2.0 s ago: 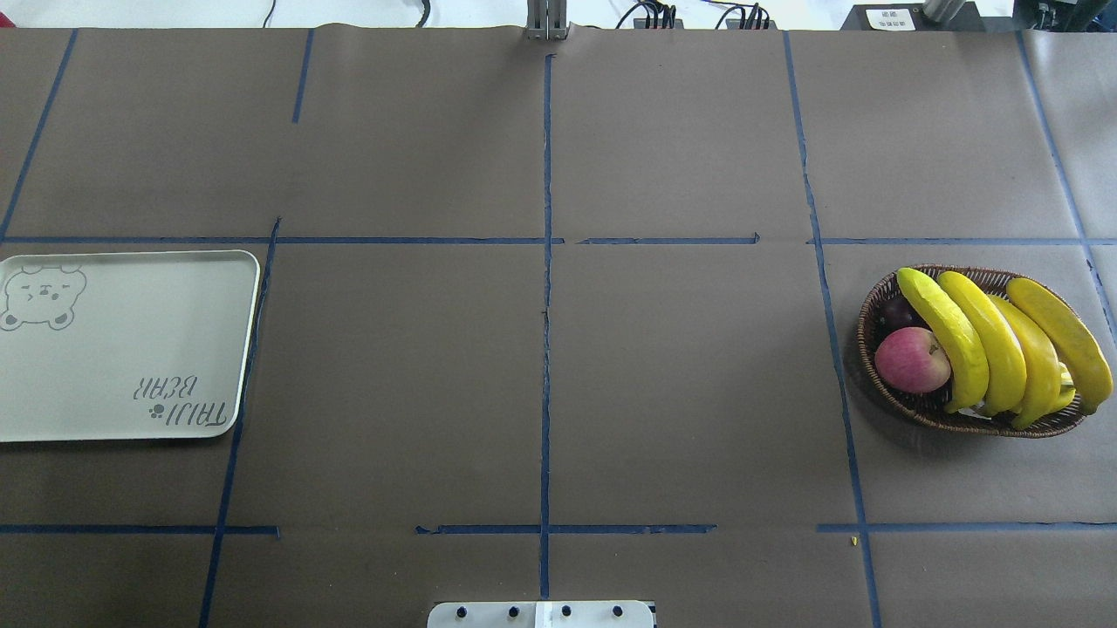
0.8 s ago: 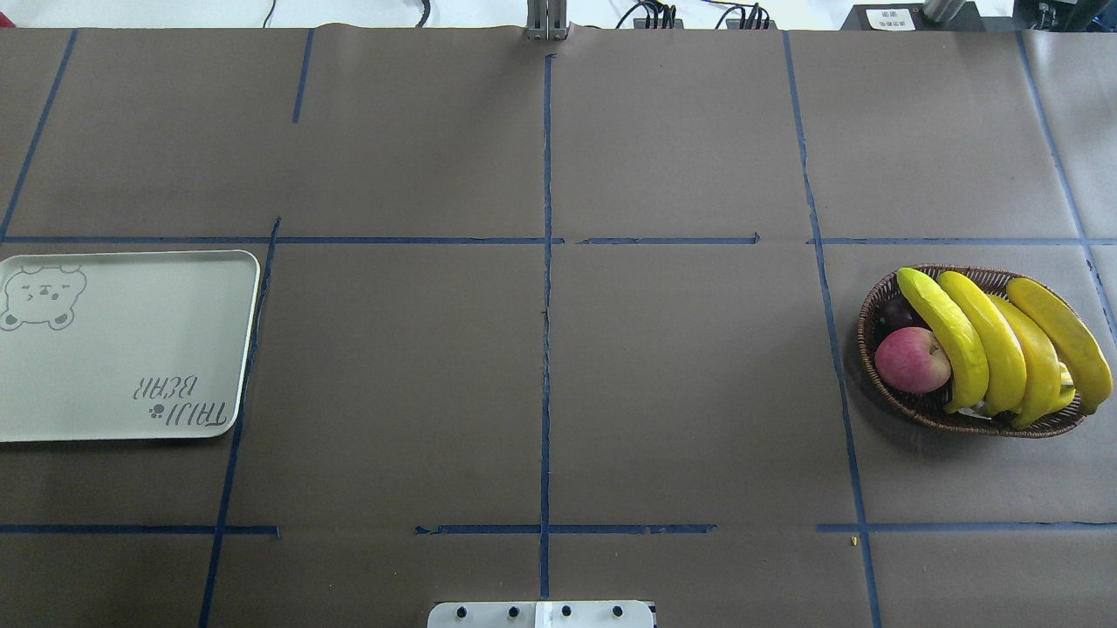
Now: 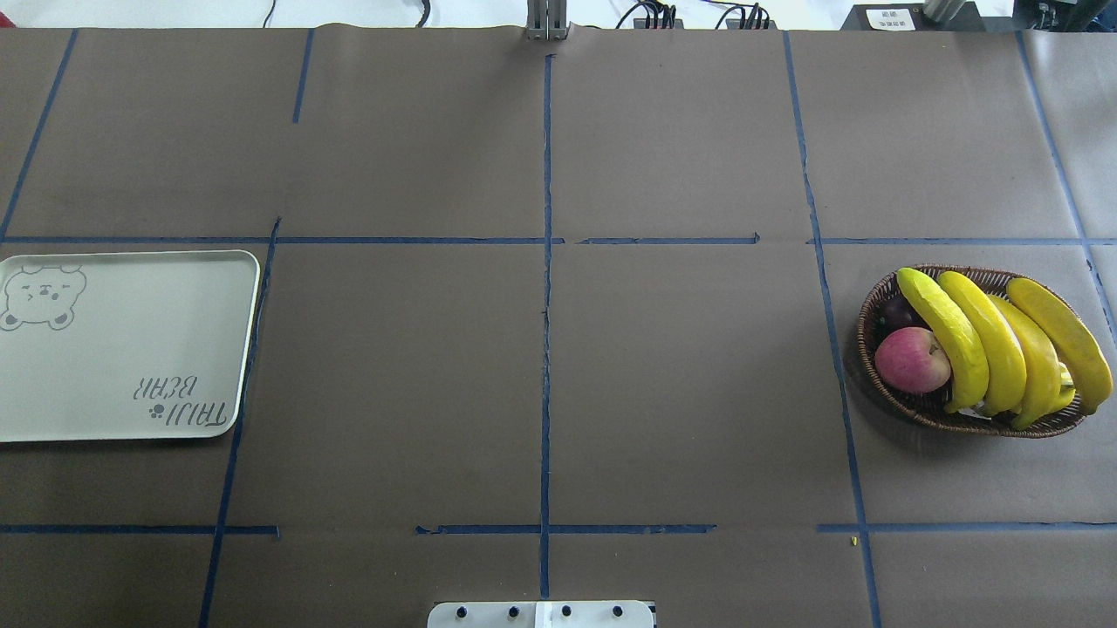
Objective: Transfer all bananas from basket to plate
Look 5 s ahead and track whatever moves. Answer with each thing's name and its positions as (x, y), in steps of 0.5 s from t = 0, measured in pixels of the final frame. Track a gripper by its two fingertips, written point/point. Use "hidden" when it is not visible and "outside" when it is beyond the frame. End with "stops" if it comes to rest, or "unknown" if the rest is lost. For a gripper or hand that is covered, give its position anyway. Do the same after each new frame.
robot's right gripper: outside outside outside outside (1085, 318)/outside (1072, 346)/outside (1068, 360)/outside (1068, 364)/outside (1062, 370)/(1113, 347) stops

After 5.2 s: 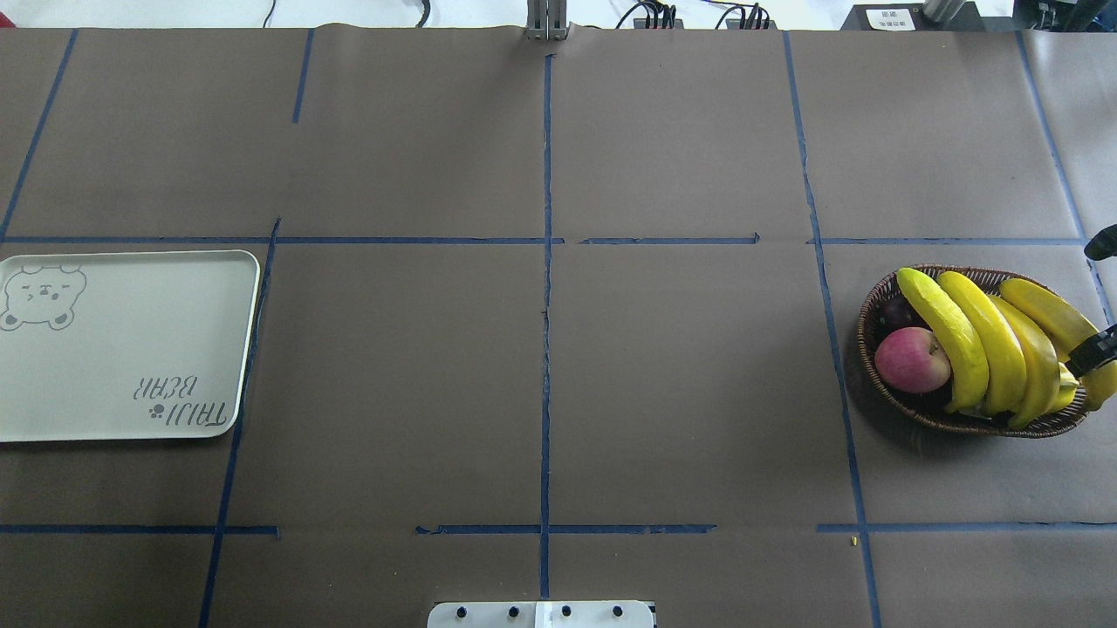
yellow banana: (1066, 335) (1077, 316) (1088, 248) (1012, 198) (841, 180) (668, 223) (596, 265) (542, 298) (534, 311) stops
robot's left gripper: outside outside outside outside (17, 210)/(74, 185) (203, 194)/(245, 144) (366, 222)/(404, 160) (453, 261)/(495, 198) (487, 285)/(530, 224) (514, 298)/(557, 239) (527, 288)/(554, 252)
robot's right gripper: (1068, 370)/(1104, 355) (1087, 356)/(1112, 345) outside (1022, 210)/(1049, 212) (815, 205)/(841, 214) (642, 254)/(668, 263) (556, 312)/(583, 319) (515, 340)/(544, 345) (509, 353)/(538, 357) stops

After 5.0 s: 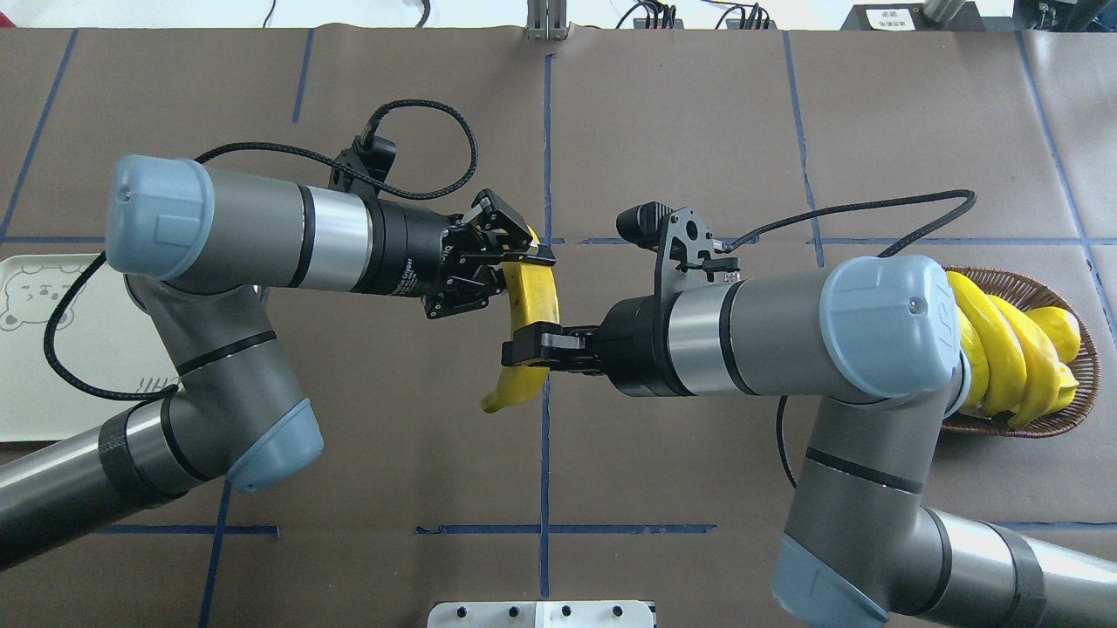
yellow banana: (529, 318) (520, 308) (472, 272) (284, 289) (75, 335) (56, 336) (37, 338) (27, 340) (40, 344) stops
robot's left gripper: (529, 285)/(552, 254) (526, 268)/(541, 247) (471, 236)/(486, 215) (289, 247)/(307, 232) (86, 303)/(108, 296) (45, 322)/(68, 315) (40, 314)/(63, 307) (27, 309)/(50, 303) (9, 307)/(67, 293) outside/(63, 265) (24, 251)/(92, 228)
robot's right gripper: (503, 354)/(533, 358) (493, 345)/(552, 355) (515, 331)/(587, 345) (590, 278)/(664, 300) (684, 257)/(760, 265) (724, 242)/(800, 247) (733, 233)/(809, 239) (735, 231)/(811, 237) (742, 229)/(817, 235) (829, 245)/(903, 241) (944, 300)/(1012, 289)

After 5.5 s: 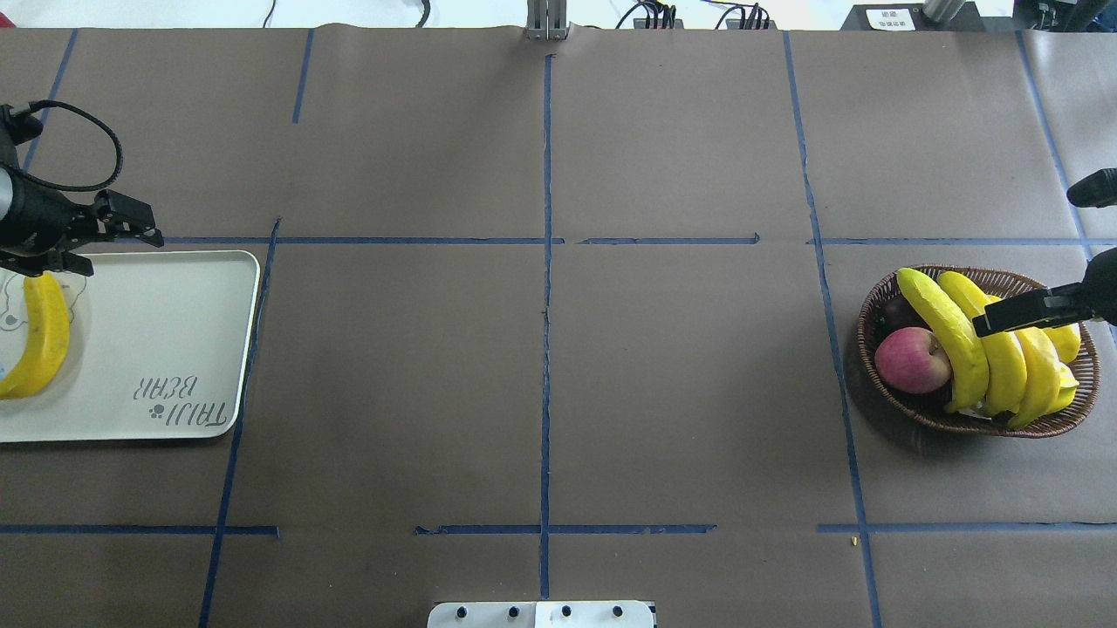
yellow banana: (991, 338) (991, 338) (991, 338) (991, 338) (991, 338) (991, 338) (992, 338) (995, 337) (1017, 305) (979, 289) (818, 305)
robot's left gripper: (89, 266)/(155, 240) (113, 272)/(178, 246) (114, 272)/(179, 246) (114, 272)/(179, 245) (114, 272)/(179, 245) (114, 272)/(179, 245) (115, 271)/(180, 245) (115, 271)/(180, 244) (115, 271)/(180, 244) (124, 266)/(188, 238) (228, 249)/(284, 209)
robot's right gripper: (975, 327)/(1043, 319) (986, 339)/(1043, 324) (990, 347)/(1038, 334) (992, 350)/(1031, 339) (982, 347)/(1016, 337) (980, 347)/(1014, 338) (981, 350)/(1016, 340) (983, 348)/(1009, 341) (999, 324)/(1026, 316) (998, 281)/(1025, 274) (801, 234)/(829, 239)

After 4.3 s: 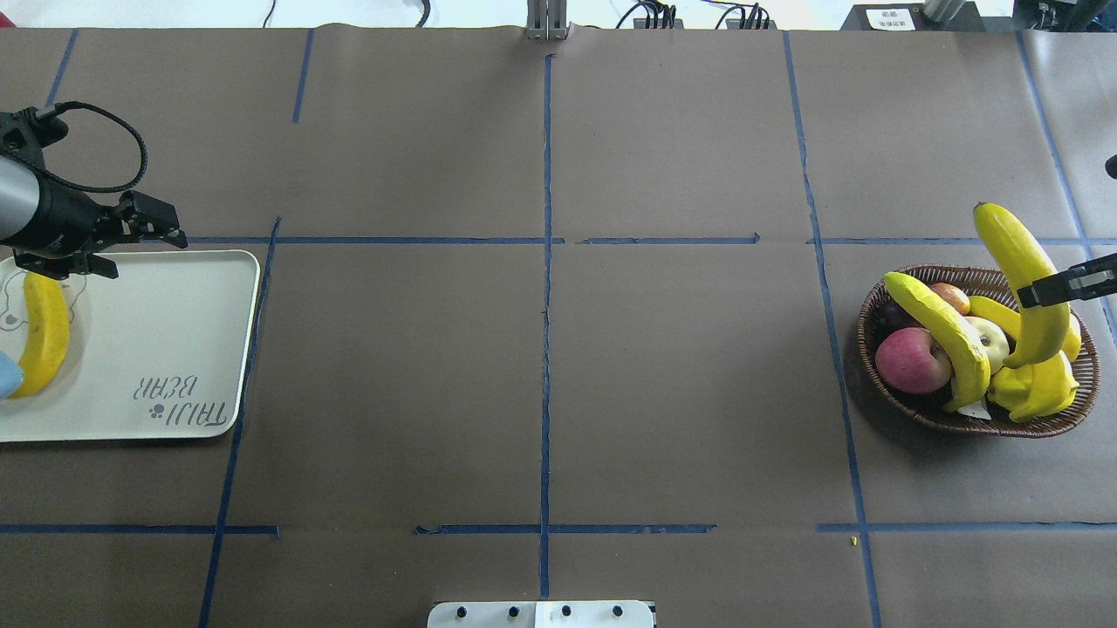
yellow banana: (1031, 284) (870, 300) (709, 315) (576, 331) (559, 346) (541, 361) (529, 369) (520, 363) (455, 332) (291, 305) (142, 338)
robot's left gripper: (117, 270)/(182, 243) (186, 254)/(246, 219) (306, 230)/(352, 177) (405, 263)/(452, 208) (467, 312)/(519, 261) (497, 332)/(552, 283) (519, 340)/(565, 302) (533, 333)/(554, 315) (495, 295)/(514, 278) (301, 265)/(322, 253) (129, 319)/(153, 312)
robot's right gripper: (1016, 297)/(1044, 289) (878, 237)/(905, 238) (650, 271)/(679, 279) (547, 354)/(579, 359) (522, 374)/(556, 377) (514, 375)/(548, 378) (512, 376)/(546, 379) (503, 383)/(556, 386) (496, 375)/(579, 380) (564, 334)/(641, 344) (639, 308)/(715, 321)

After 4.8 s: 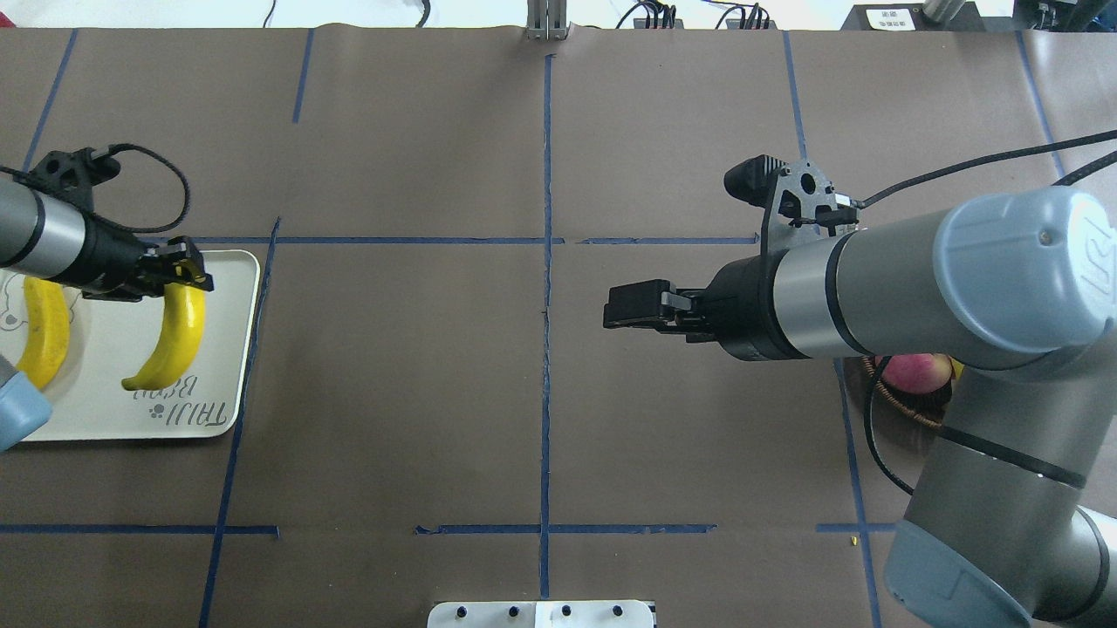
yellow banana: (176, 326) (105, 351) (88, 356) stops
robot's left gripper: (188, 293)/(211, 285) (104, 327)/(129, 320) (85, 325)/(111, 319) (44, 311)/(113, 301) (62, 284)/(137, 271) (140, 264)/(217, 245) (207, 279)/(280, 253) (230, 285)/(302, 259) stops
robot's right gripper: (609, 317)/(684, 330) (651, 304)/(727, 317) (655, 296)/(732, 310) (671, 291)/(746, 303) (773, 316)/(847, 315) (890, 325)/(961, 313) (1021, 328)/(1090, 335) (1048, 343)/(1105, 363) (1049, 350)/(1104, 373) (1028, 355)/(1083, 376) (1024, 364)/(1071, 382)

